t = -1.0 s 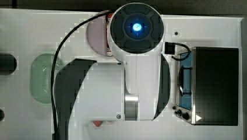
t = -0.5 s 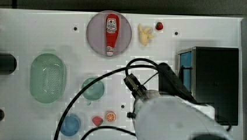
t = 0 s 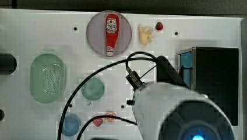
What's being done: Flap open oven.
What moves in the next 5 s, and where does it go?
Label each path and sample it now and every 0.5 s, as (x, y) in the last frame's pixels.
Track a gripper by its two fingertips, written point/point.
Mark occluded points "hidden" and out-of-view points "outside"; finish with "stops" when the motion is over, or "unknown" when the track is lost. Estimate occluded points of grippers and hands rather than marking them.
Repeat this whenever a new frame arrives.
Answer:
blue oven door with black handle: (185, 80) (185, 80) (185, 80) (185, 80) (185, 80) (185, 80) (185, 80) (185, 80) (183, 80) (175, 80) (168, 79)
gripper: (149, 100)/(137, 84) (145, 98)/(138, 91) (174, 102)/(166, 98) (195, 89)/(187, 87) (202, 87)/(195, 86) (192, 88)/(185, 87) (192, 86)/(185, 85) (188, 85)/(181, 85) (174, 82)/(168, 82) (157, 81)/(152, 81) (151, 84)/(146, 85)

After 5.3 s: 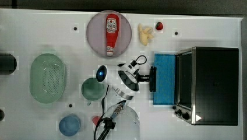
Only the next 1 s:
gripper: (149, 79)/(144, 79) (138, 65)/(133, 62) (134, 64)/(128, 58)

